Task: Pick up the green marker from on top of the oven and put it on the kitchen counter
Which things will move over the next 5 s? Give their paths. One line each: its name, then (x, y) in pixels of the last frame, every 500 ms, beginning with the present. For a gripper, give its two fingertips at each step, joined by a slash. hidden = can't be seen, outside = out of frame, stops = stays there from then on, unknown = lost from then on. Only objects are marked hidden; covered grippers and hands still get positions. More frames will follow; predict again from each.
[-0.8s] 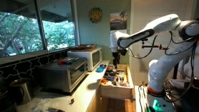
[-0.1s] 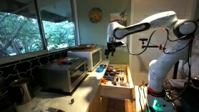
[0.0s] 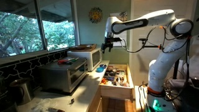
green marker: (75, 60) (75, 60) (75, 60) (75, 60) (75, 60) (75, 60) (75, 60) (74, 58) (69, 56) (64, 57) (66, 60)
gripper: (109, 52)/(104, 54) (102, 43)/(95, 43) (98, 47)/(90, 46) (86, 53)/(79, 52) (81, 56)/(74, 54) (80, 60)/(73, 58) (77, 60)/(73, 58) (76, 60)/(75, 60) (72, 53)/(70, 52) (65, 58)/(63, 58) (66, 60)/(63, 60)

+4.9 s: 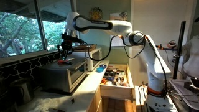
green marker: (64, 57) (70, 70) (75, 79) (74, 83) (70, 88) (66, 93) (62, 100) (61, 105) (60, 104) (61, 108) (60, 109)
gripper: (65, 59)/(62, 58) (70, 69)/(67, 70) (78, 80)/(76, 82) (78, 81)/(76, 83) (73, 88)/(71, 91) (67, 89)/(65, 92) (62, 98)/(60, 101) (61, 102)/(59, 105) (61, 101)/(59, 104) (62, 99)/(59, 106) (53, 89)/(44, 102)

